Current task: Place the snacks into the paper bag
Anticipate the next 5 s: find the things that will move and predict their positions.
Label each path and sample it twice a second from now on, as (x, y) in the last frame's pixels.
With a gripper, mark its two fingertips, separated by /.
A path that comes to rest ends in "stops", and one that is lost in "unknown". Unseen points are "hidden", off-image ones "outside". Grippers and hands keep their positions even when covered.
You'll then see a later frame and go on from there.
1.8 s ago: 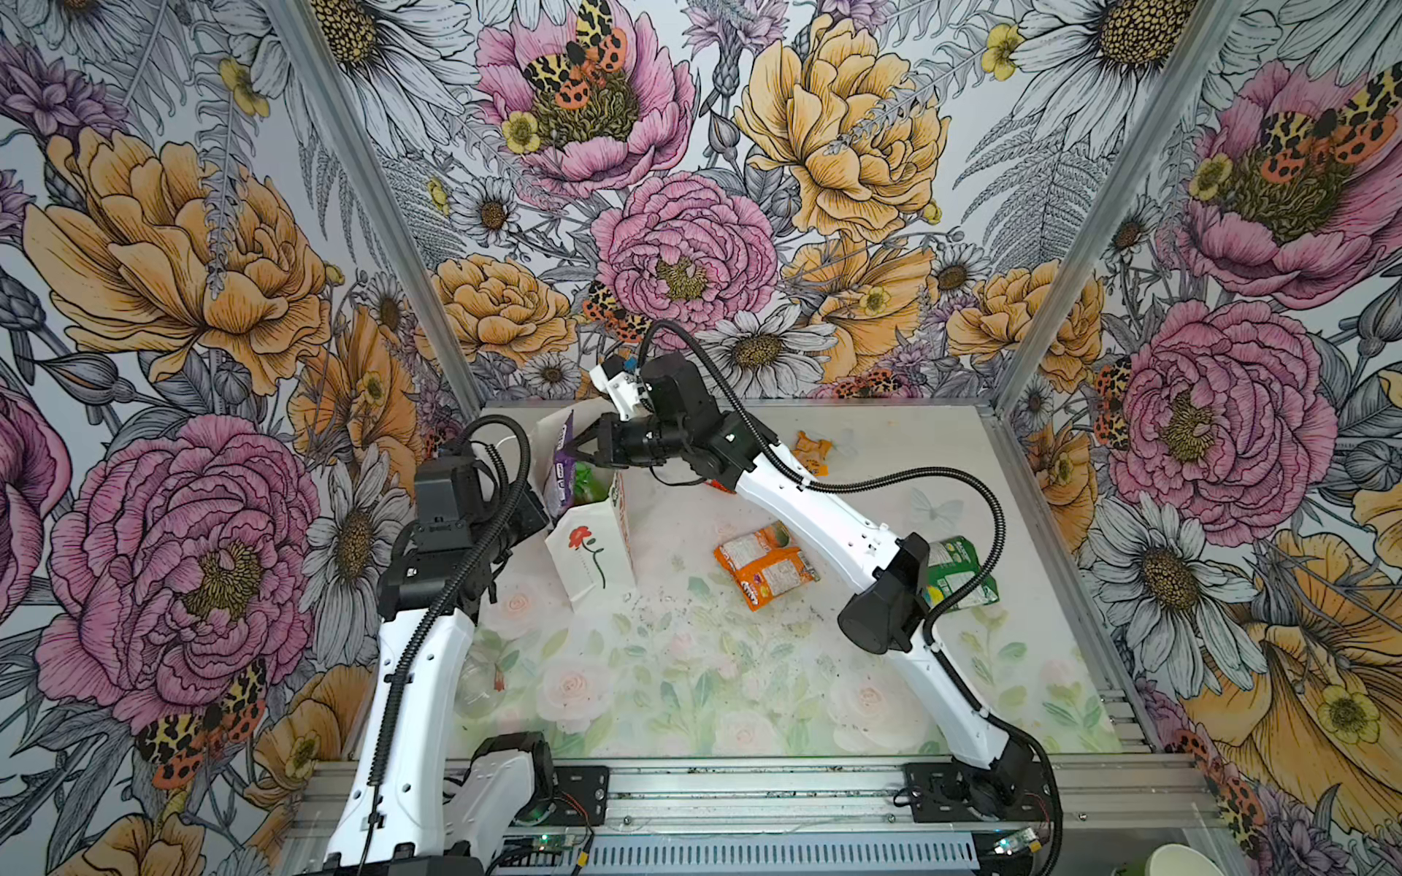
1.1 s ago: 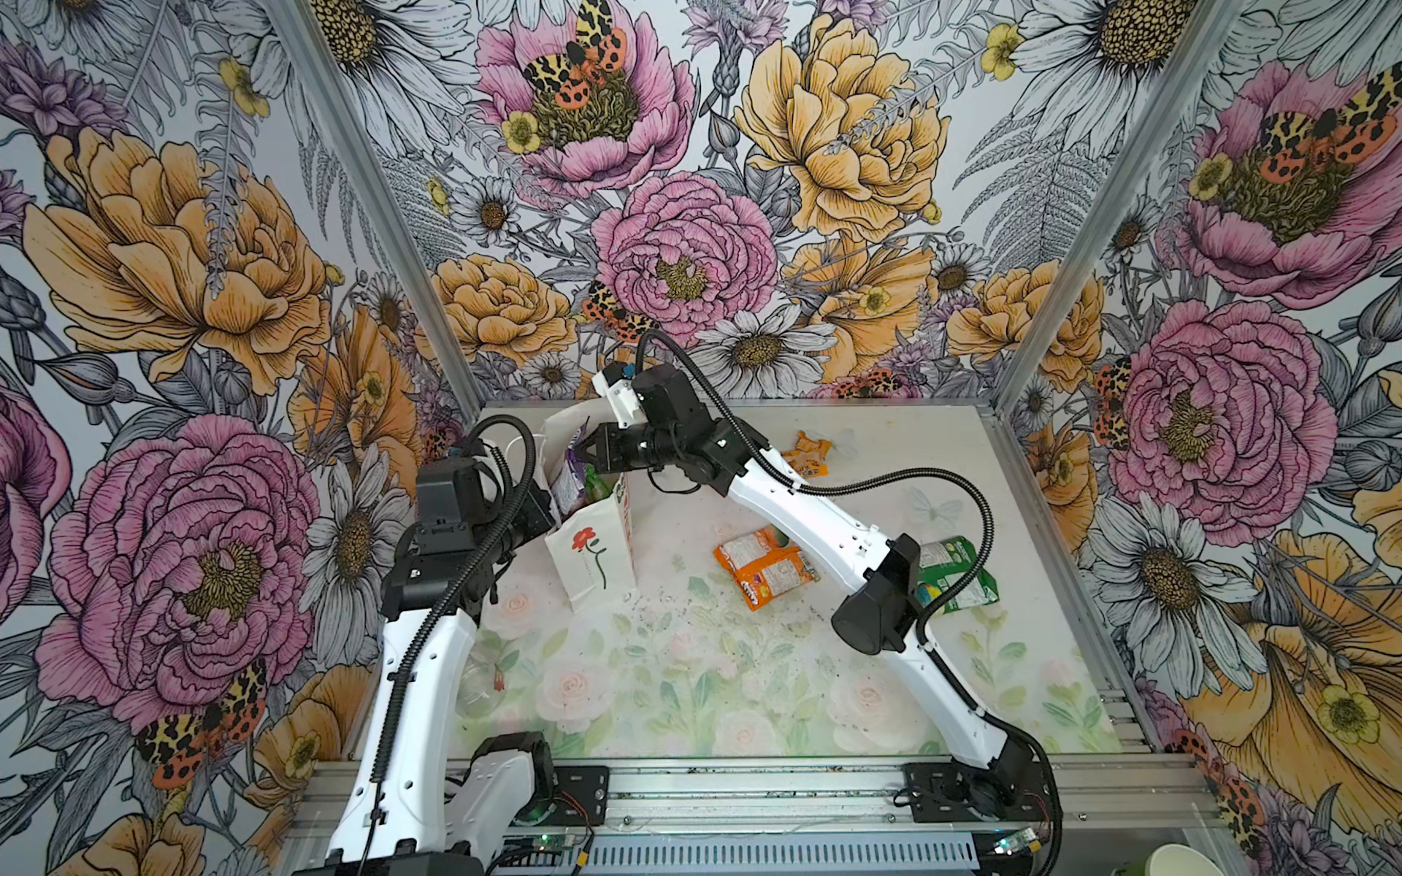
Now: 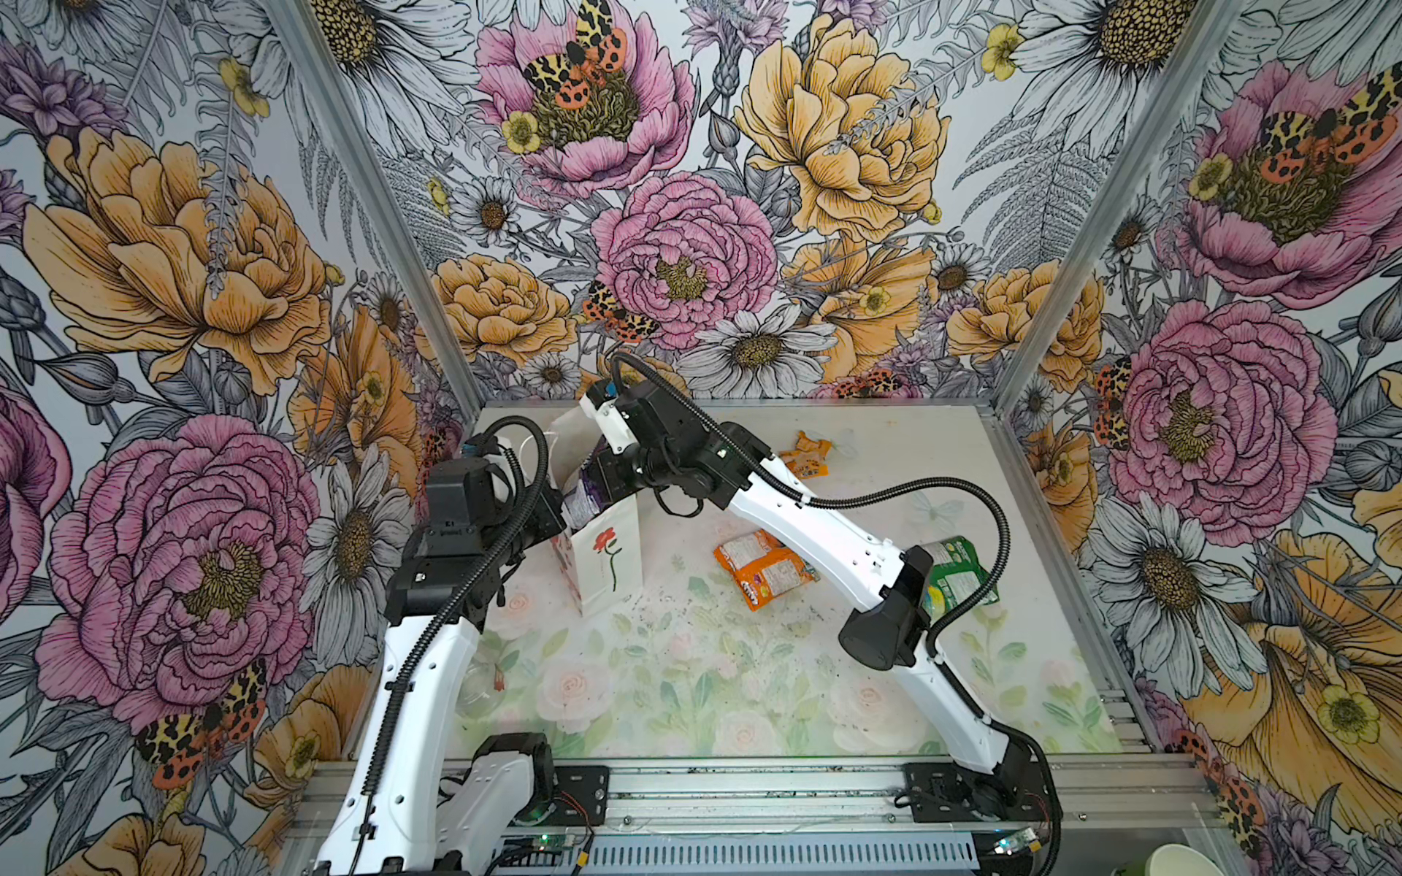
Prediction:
white paper bag with red flower: (600, 517) (627, 528) (648, 545) (646, 548) (643, 549) (636, 544) (626, 535) stops
purple snack packet: (585, 499) (613, 520) (631, 528) (626, 531) (622, 534) hidden (604, 514) (586, 510) stops
green and white snack packet: (942, 578) (942, 578) (942, 578) (942, 578) (942, 578) (942, 578) (942, 578) (942, 578) (942, 578) (909, 578) (867, 578)
robot's left gripper: (560, 495)/(560, 495) (607, 499)/(607, 499) (605, 505)/(605, 505) (597, 504)/(597, 504) (596, 504)/(596, 504) (583, 498)/(583, 498) (568, 488)/(568, 488) stops
robot's right gripper: (587, 473)/(588, 473) (615, 492)/(617, 491) (633, 506)/(634, 506) (623, 512)/(624, 512) (621, 519)/(625, 518) (608, 501)/(641, 487) (752, 431)/(792, 425) (891, 498)/(933, 510) (975, 545)/(1011, 576) (961, 560)/(994, 588) (892, 559)/(920, 579)

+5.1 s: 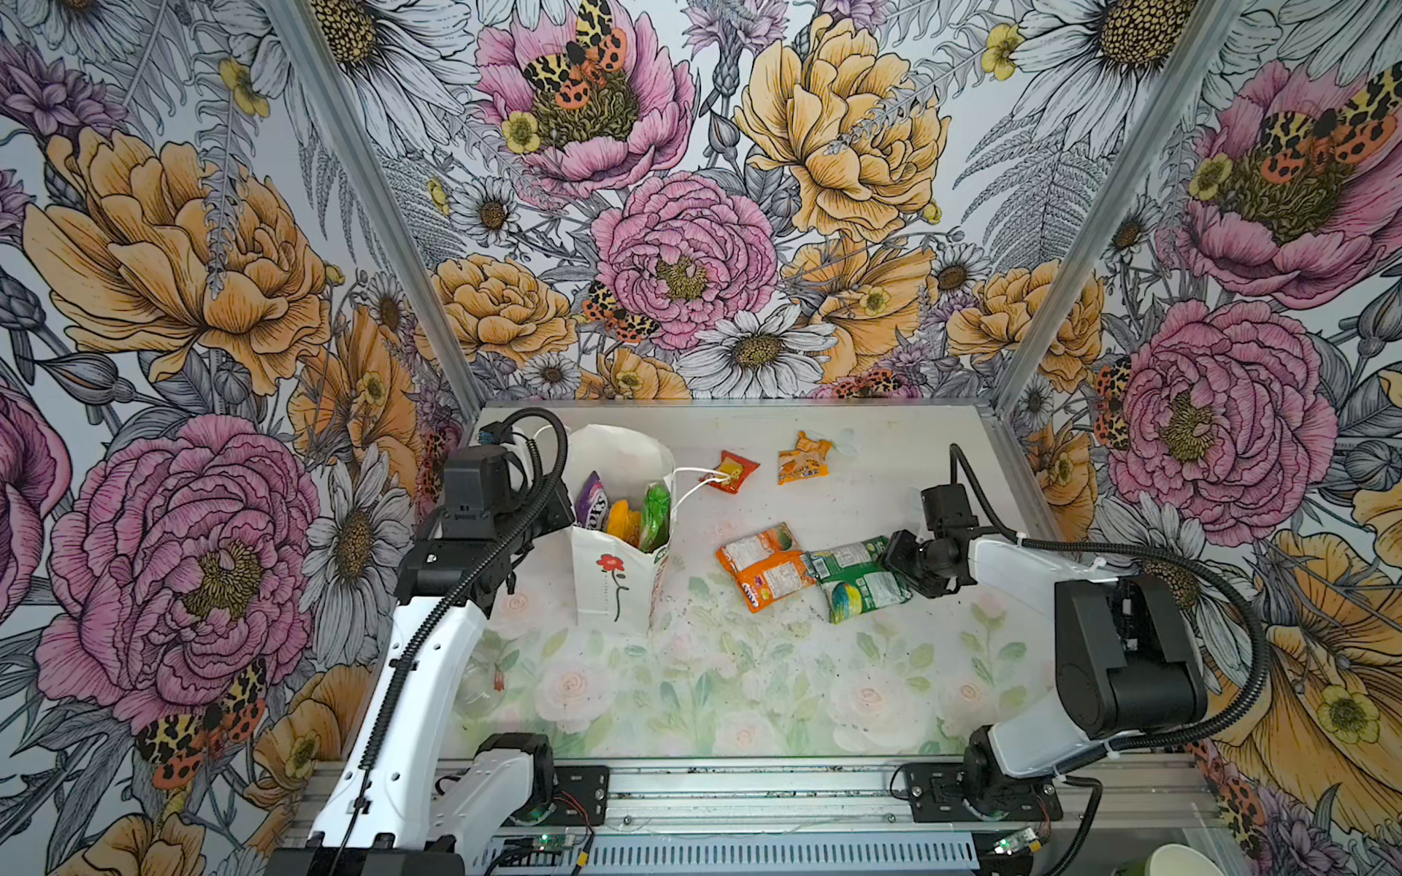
green and white snack packet: (859, 578) (851, 578) (848, 578) (865, 550) (881, 523) (873, 484) (812, 429) (730, 399) (655, 415) (610, 460) (595, 487)
robot's left gripper: (563, 489)/(563, 489) (563, 489)/(563, 489) (562, 489)/(562, 489) (562, 490)/(562, 489) (561, 489)/(562, 489) (566, 489)/(566, 488) (577, 487)/(578, 487) (589, 487)/(589, 487) (592, 488)/(592, 488) (584, 487)/(584, 487) (571, 487)/(571, 487)
robot's right gripper: (879, 561)/(906, 579) (894, 560)/(915, 575) (884, 573)/(889, 577) (890, 558)/(891, 559) (892, 518)/(892, 518) (876, 459)/(876, 460) (826, 395)/(827, 396) (736, 360)/(737, 360) (666, 380)/(667, 380) (611, 431)/(612, 431) (591, 470)/(592, 471)

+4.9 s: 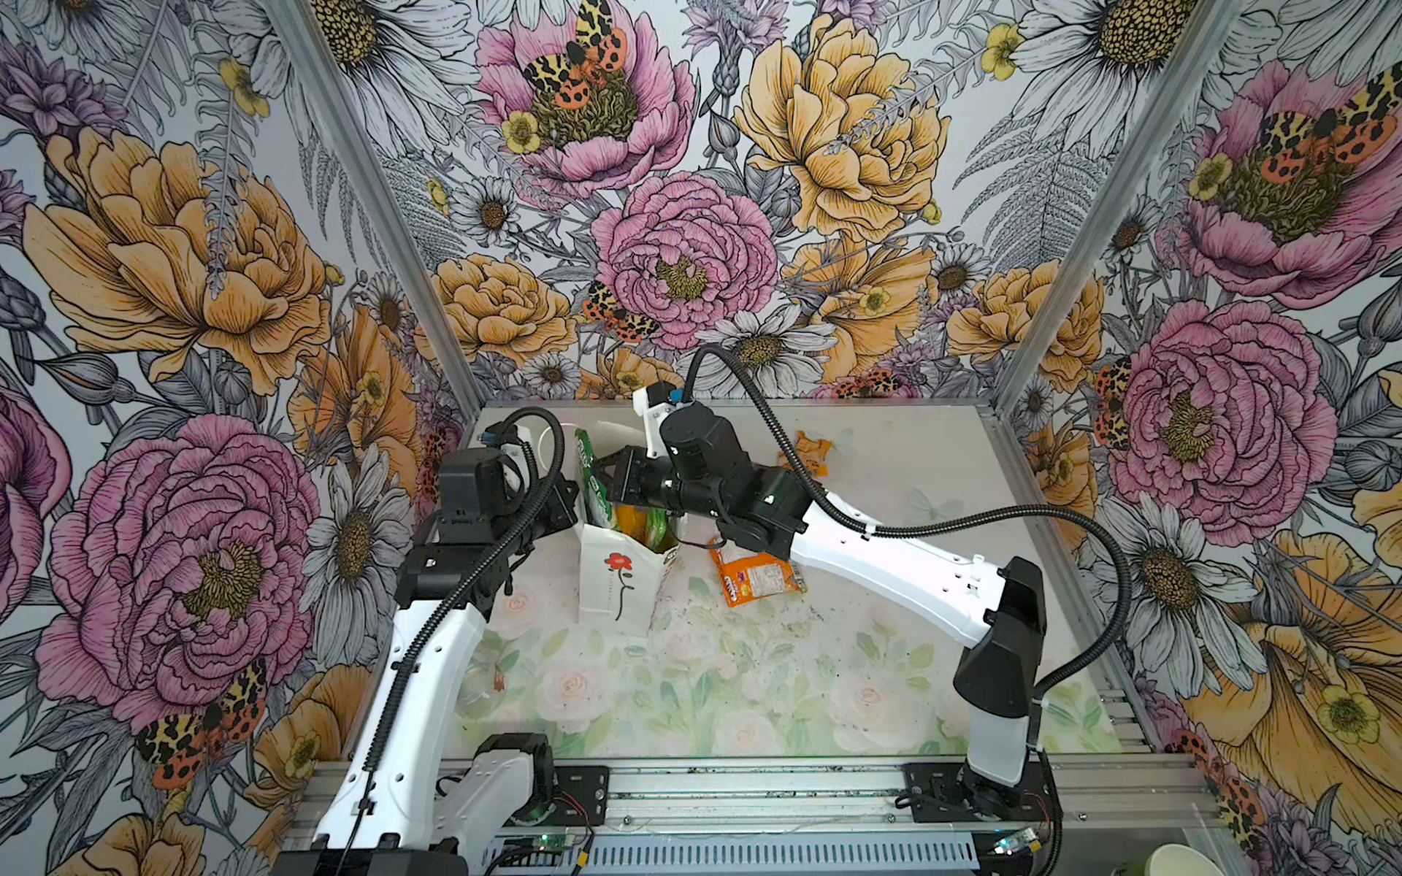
robot's right gripper: (593, 466)/(594, 466) (591, 470)/(592, 471) (599, 490)/(600, 490) (598, 493)/(599, 493) (597, 498)/(598, 499) (596, 495)/(611, 497) (593, 476)/(622, 478) (660, 440)/(696, 435) (751, 509)/(789, 499) (739, 585)/(779, 572) (729, 603)/(766, 591)

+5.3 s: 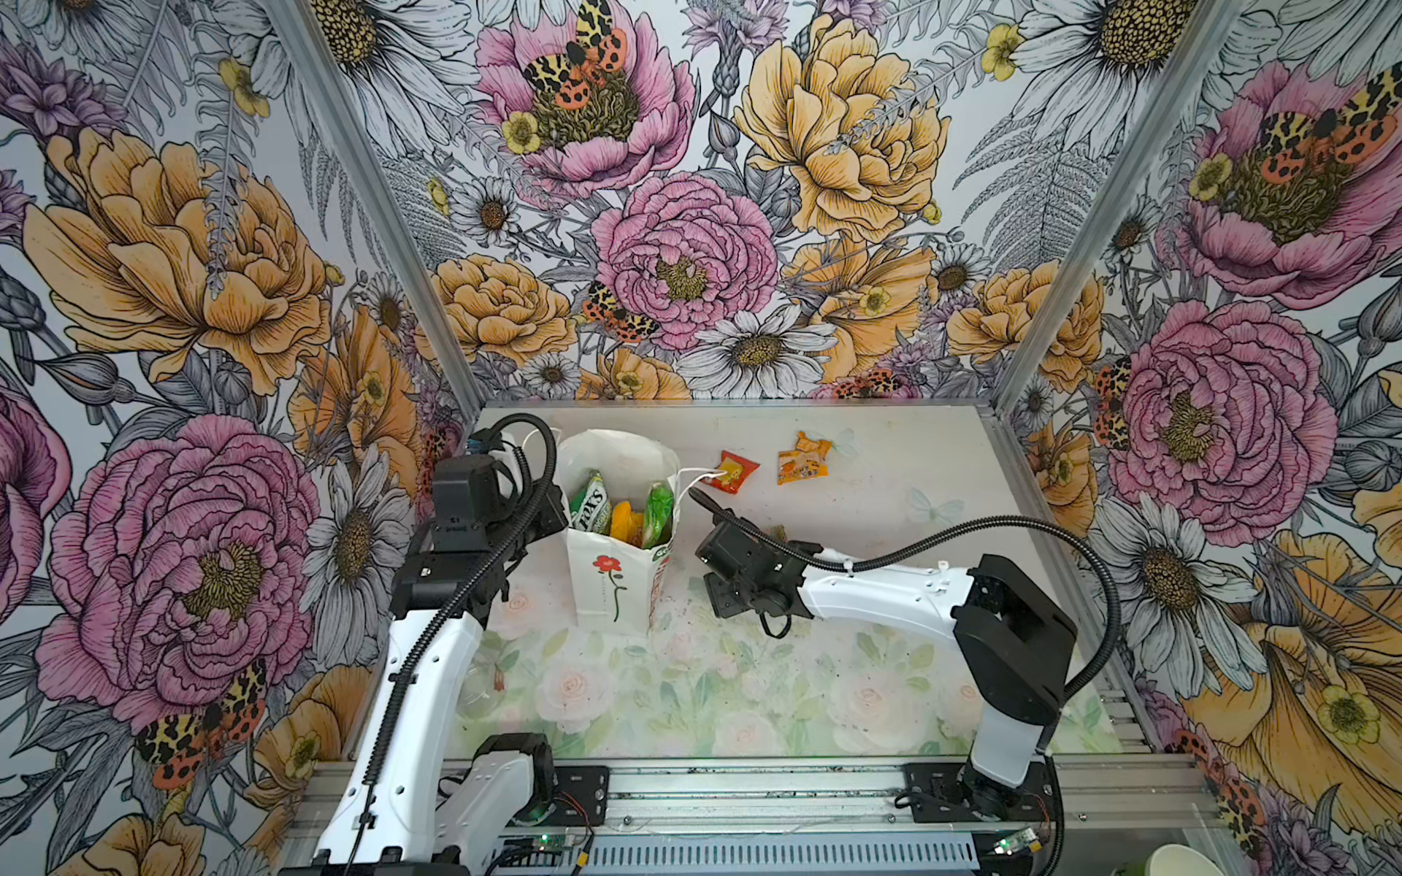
large orange snack packet: hidden (758, 560) (758, 555) (764, 547) (783, 524) (802, 500) (800, 447) (748, 397) (674, 404) (620, 434) (605, 471)
robot's right gripper: (715, 590)/(750, 578) (715, 584)/(742, 571) (730, 577)/(749, 566) (750, 571)/(754, 569) (774, 558)/(777, 557) (809, 534)/(813, 534) (806, 441)/(810, 442) (751, 400)/(754, 401) (690, 398)/(693, 399) (617, 447)/(620, 447) (611, 471)/(613, 472)

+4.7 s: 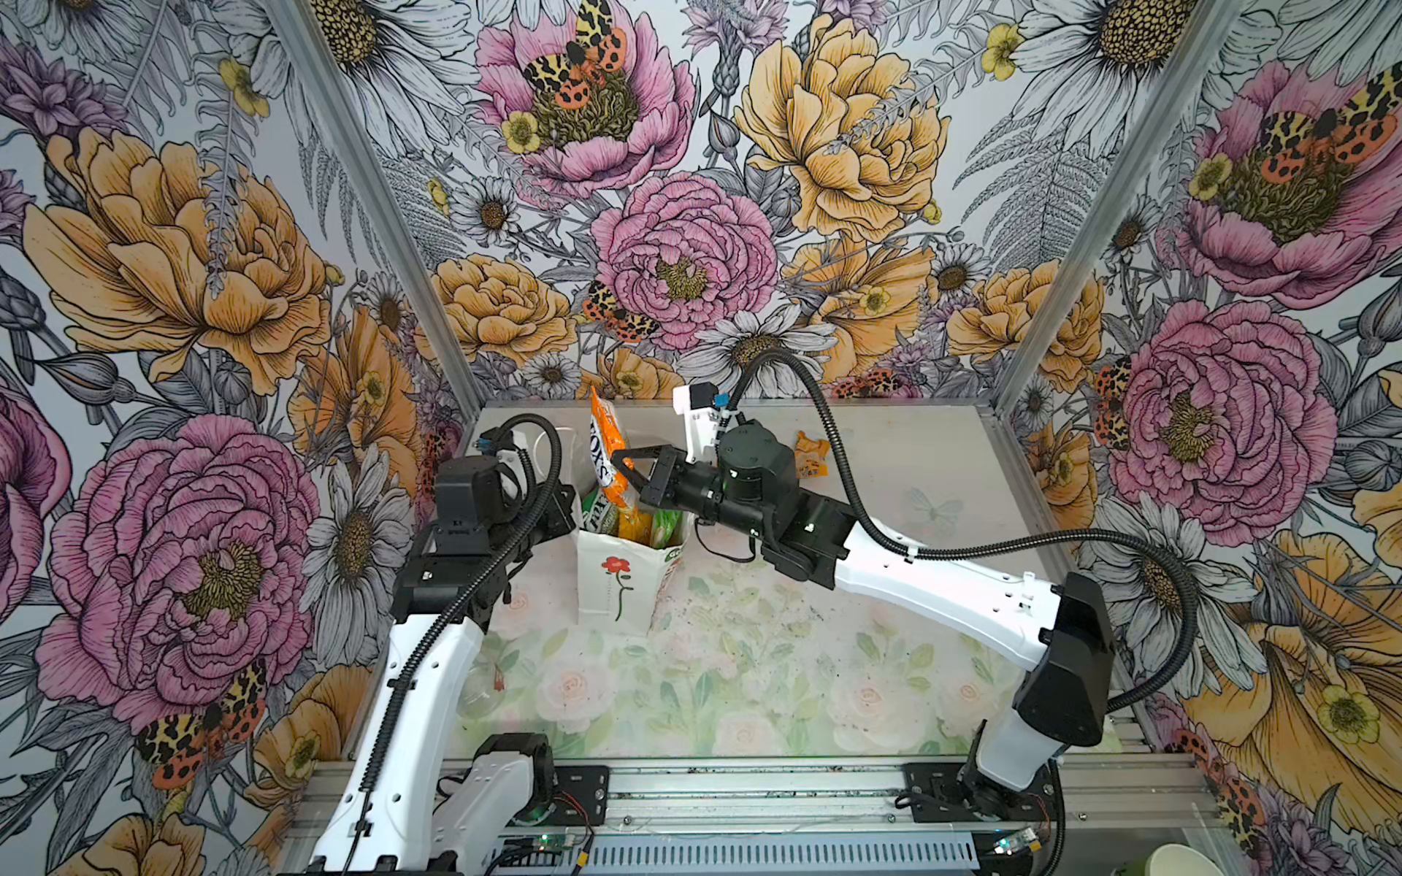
large orange snack packet: (607, 451) (605, 481) (607, 491) (613, 493) (605, 502) (605, 504) (606, 503) (612, 502) stops
robot's right gripper: (614, 456)/(617, 457) (607, 484)/(610, 484) (603, 490)/(605, 491) (617, 489)/(620, 490) (596, 499)/(600, 499) (588, 505)/(592, 505) (584, 507)/(603, 504) (593, 490)/(624, 485) (645, 425)/(678, 421) (795, 387)/(827, 395) (838, 425)/(865, 446)

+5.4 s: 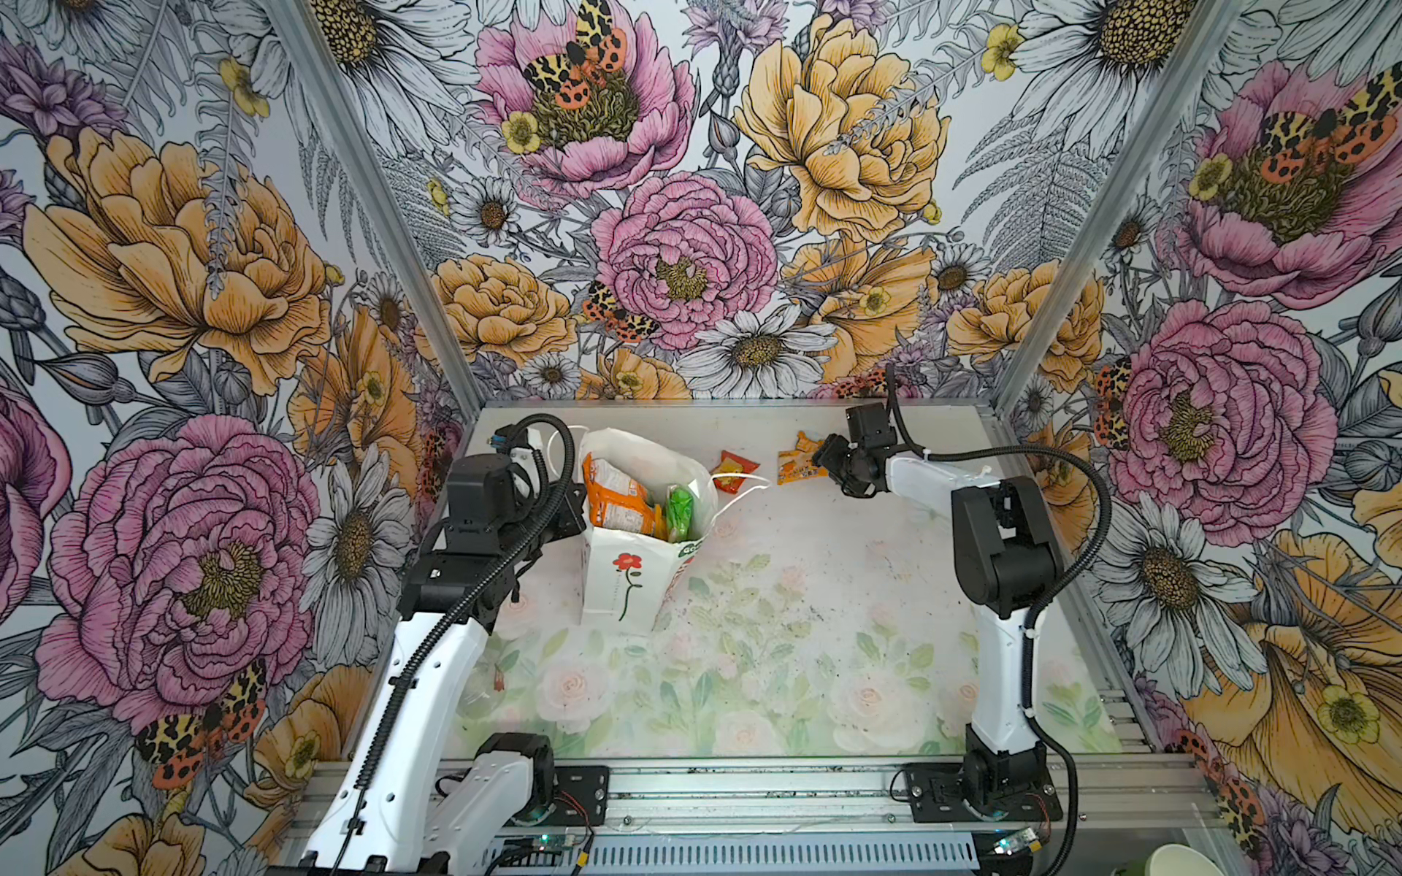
small yellow-orange snack packet: (804, 460) (804, 460) (805, 460) (808, 462) (811, 458) (815, 444) (782, 404) (698, 425) (644, 469) (618, 502) (609, 512)
robot's right gripper: (815, 456)/(839, 476) (805, 455)/(823, 473) (806, 462)/(811, 466) (813, 463)/(814, 464) (822, 459)/(822, 460) (827, 440)/(828, 441) (796, 400)/(797, 400) (710, 416)/(711, 417) (653, 461)/(654, 460) (626, 504)/(627, 503) (623, 520)/(624, 520)

